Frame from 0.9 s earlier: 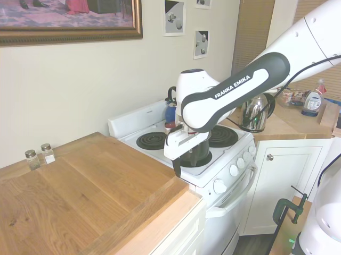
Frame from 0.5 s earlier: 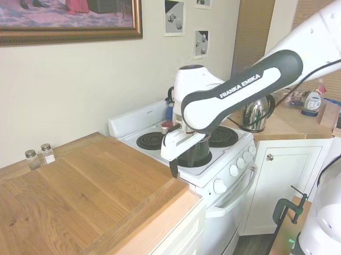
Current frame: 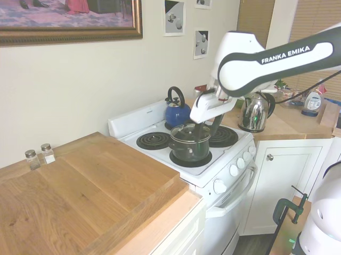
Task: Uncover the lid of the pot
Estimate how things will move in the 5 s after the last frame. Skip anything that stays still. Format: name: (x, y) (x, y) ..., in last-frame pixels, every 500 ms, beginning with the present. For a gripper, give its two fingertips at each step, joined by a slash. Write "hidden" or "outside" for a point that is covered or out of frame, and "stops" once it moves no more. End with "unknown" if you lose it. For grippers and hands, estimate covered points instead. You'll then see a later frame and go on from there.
glass pot lid with black handle: (191, 132) (191, 132) (191, 132) (191, 132) (191, 133) (191, 133) (191, 131) (195, 123) (184, 110) (137, 123) (102, 150)
robot gripper: (197, 141)/(212, 135) (197, 120)/(206, 113) (192, 122)/(198, 113) (192, 125)/(196, 118) (192, 128)/(195, 122) (193, 127)/(194, 123) (194, 125)/(195, 122) (197, 116)/(198, 114) (185, 102)/(187, 100) (135, 115)/(138, 112) (98, 142)/(102, 140)

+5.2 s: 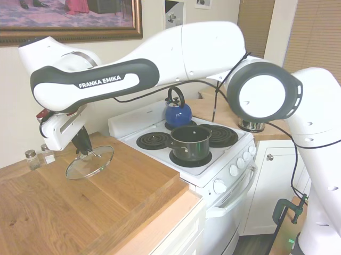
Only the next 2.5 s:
glass pot lid with black handle: (90, 161) (91, 168) (90, 172) stops
robot gripper: (86, 155)/(90, 152) (88, 161)/(92, 158) (89, 165)/(93, 162) (91, 167)/(95, 165) stops

